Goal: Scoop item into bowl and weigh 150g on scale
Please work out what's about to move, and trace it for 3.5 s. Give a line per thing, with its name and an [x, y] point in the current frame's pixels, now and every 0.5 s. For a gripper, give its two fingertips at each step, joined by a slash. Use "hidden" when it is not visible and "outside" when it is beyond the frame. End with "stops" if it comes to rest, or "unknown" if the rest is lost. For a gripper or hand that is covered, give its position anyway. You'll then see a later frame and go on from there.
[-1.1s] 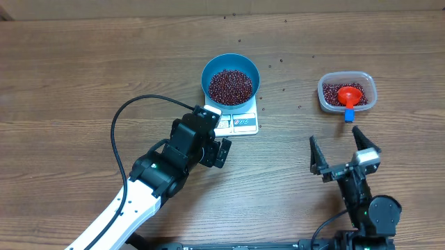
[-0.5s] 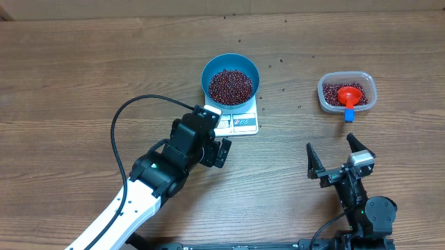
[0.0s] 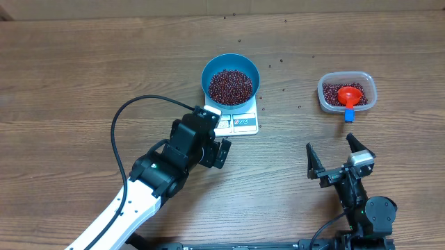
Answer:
robot's left gripper: [192, 127]/[225, 141] [141, 99]/[179, 102] [115, 133]/[154, 134] [120, 145]/[158, 146] stops

